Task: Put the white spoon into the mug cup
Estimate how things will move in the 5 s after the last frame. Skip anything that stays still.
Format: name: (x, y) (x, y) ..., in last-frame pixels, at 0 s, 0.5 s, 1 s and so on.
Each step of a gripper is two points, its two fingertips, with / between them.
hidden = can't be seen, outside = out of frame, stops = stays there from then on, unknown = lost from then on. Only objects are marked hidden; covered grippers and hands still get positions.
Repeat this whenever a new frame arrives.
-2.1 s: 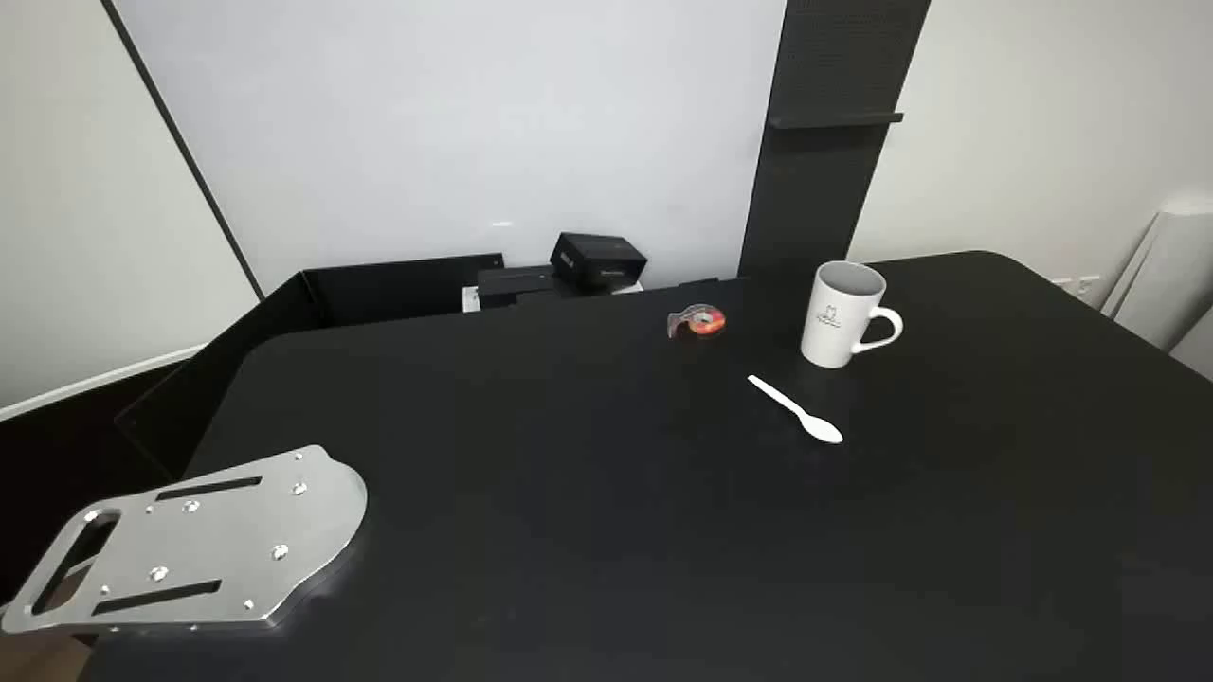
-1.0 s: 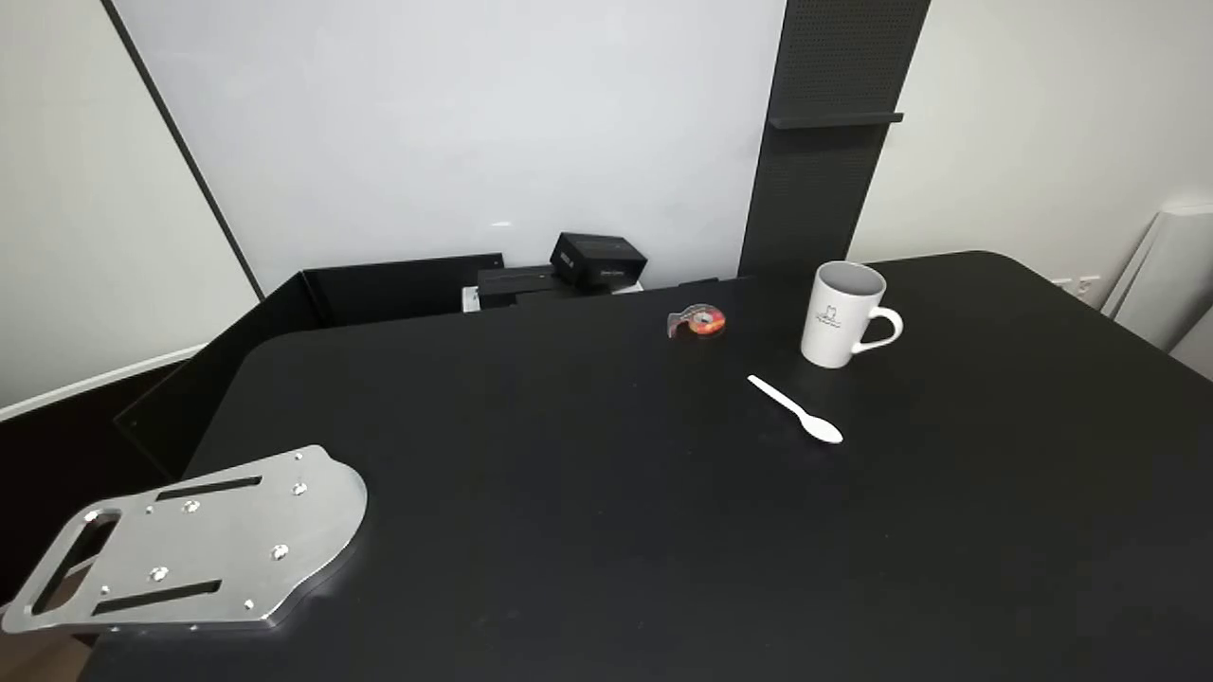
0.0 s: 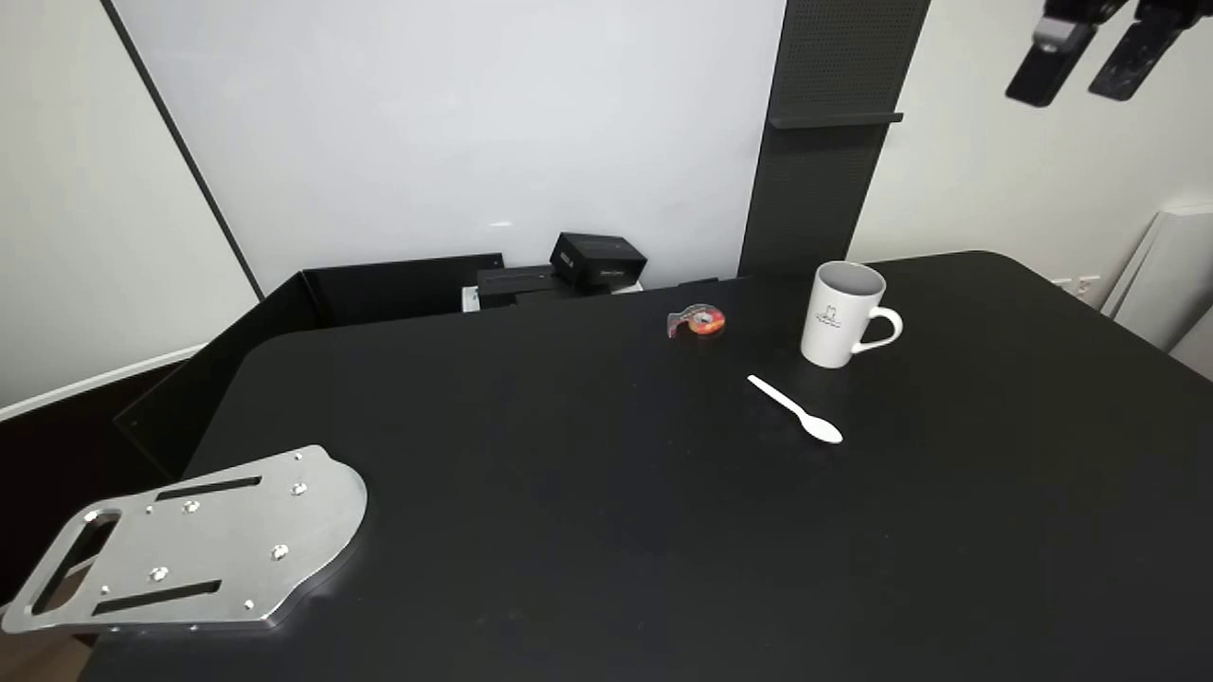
gripper: (1101, 91)/(1026, 96) (996, 138)/(928, 151) (920, 166)/(853, 176) (880, 186)/(814, 196) (880, 185)/(814, 195) (867, 209)/(805, 222) (846, 246)/(790, 261) (835, 274)/(783, 292) (834, 292)/(783, 311) (835, 310)/(788, 332) (822, 326)/(778, 350)

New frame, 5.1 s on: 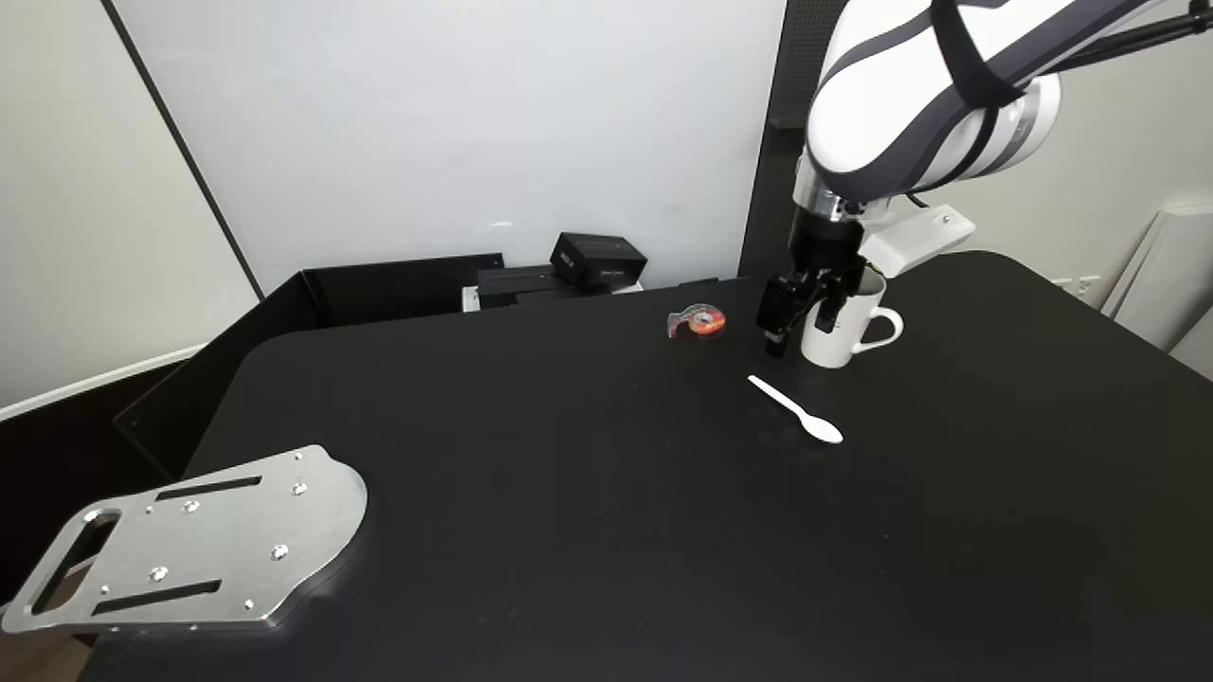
white plastic spoon: (796, 409) (796, 409) (796, 409) (796, 409) (796, 409) (796, 409) (796, 409) (799, 407) (804, 404) (795, 366) (808, 315)
gripper: (821, 329)/(776, 353) (809, 354)/(765, 379) (809, 361)/(766, 387) (812, 373)/(769, 398) (810, 375)/(767, 400) (804, 384)/(761, 409) (796, 397)/(764, 417) (782, 404)/(772, 410) (789, 400)/(784, 403) (781, 363)/(776, 365) (784, 303)/(778, 304)

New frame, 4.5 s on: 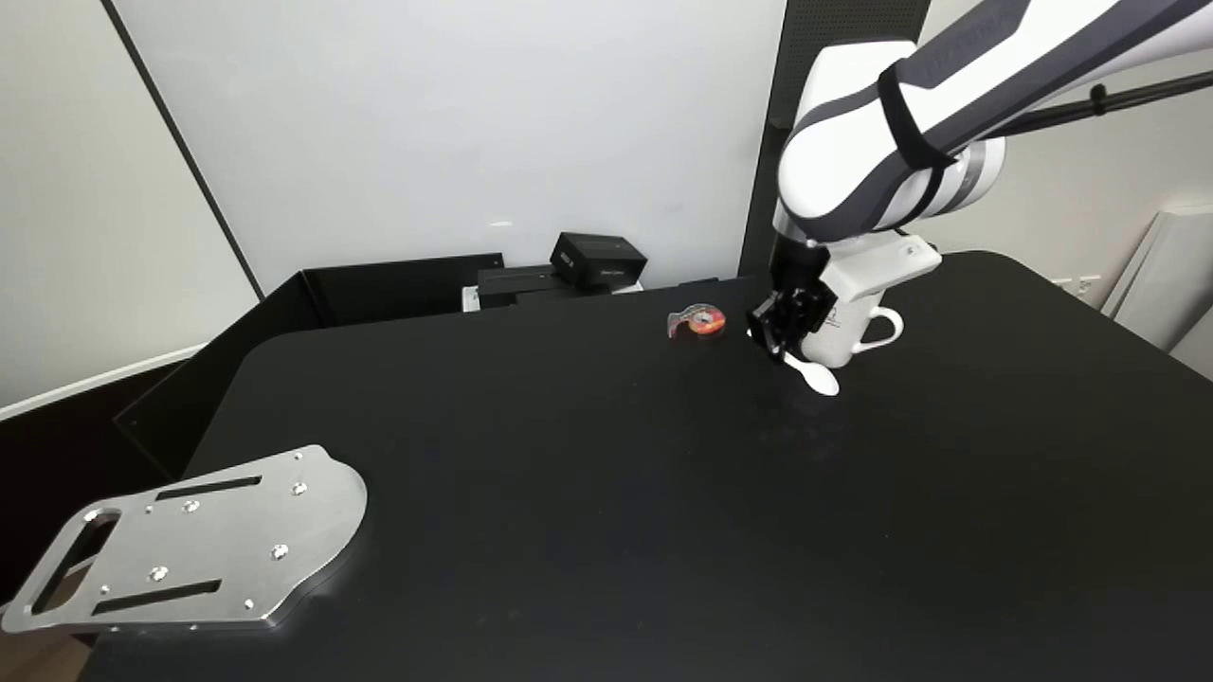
white plastic spoon: (794, 364) (809, 312) (824, 263) (823, 220) (831, 209) (840, 216) (841, 232) (849, 247) (849, 255) (848, 262) (846, 268)
gripper: (781, 359)/(775, 361) (785, 299)/(779, 300) (807, 257)/(801, 258) (813, 213)/(806, 214) (818, 191)/(811, 192) (832, 200)/(825, 202) (829, 214)/(822, 215) (834, 228)/(827, 229) (846, 235)/(839, 236) stops

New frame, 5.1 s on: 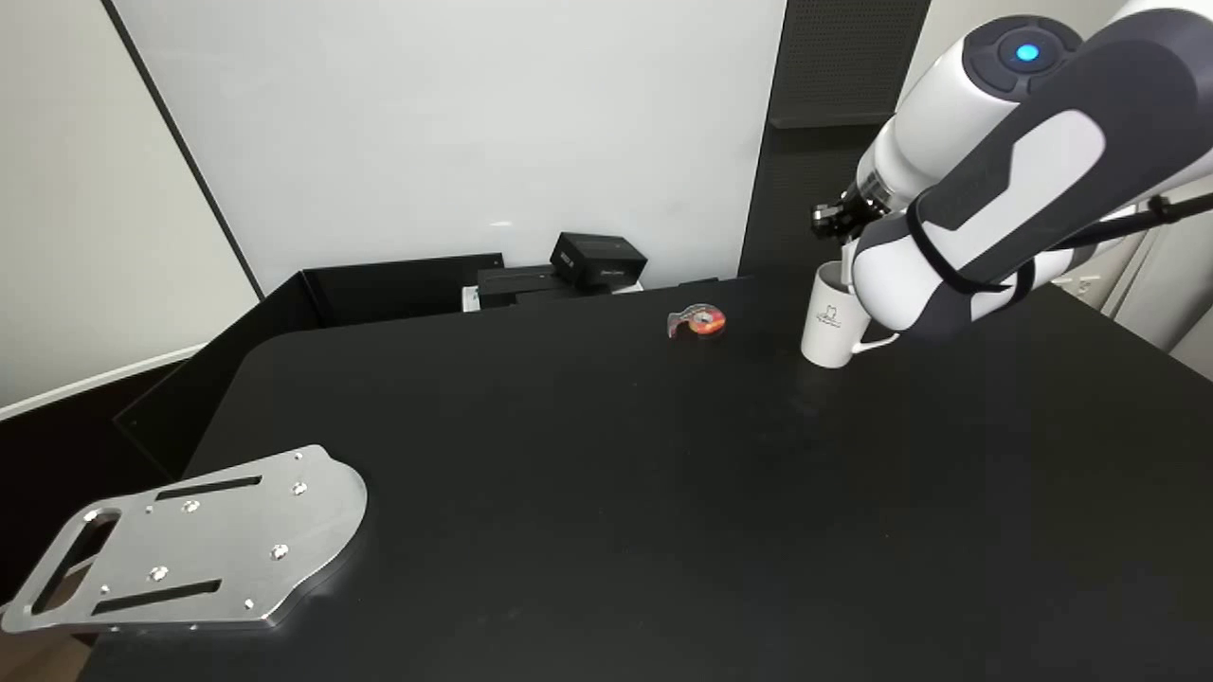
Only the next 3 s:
white plastic spoon: (845, 269) (844, 278) (841, 282) (836, 300) stops
gripper: (846, 237)/(839, 238) (847, 247)/(839, 247) (850, 249)/(839, 250) (872, 250)/(826, 254) (881, 235)/(812, 243) (870, 230)/(800, 240) (865, 252)/(796, 260)

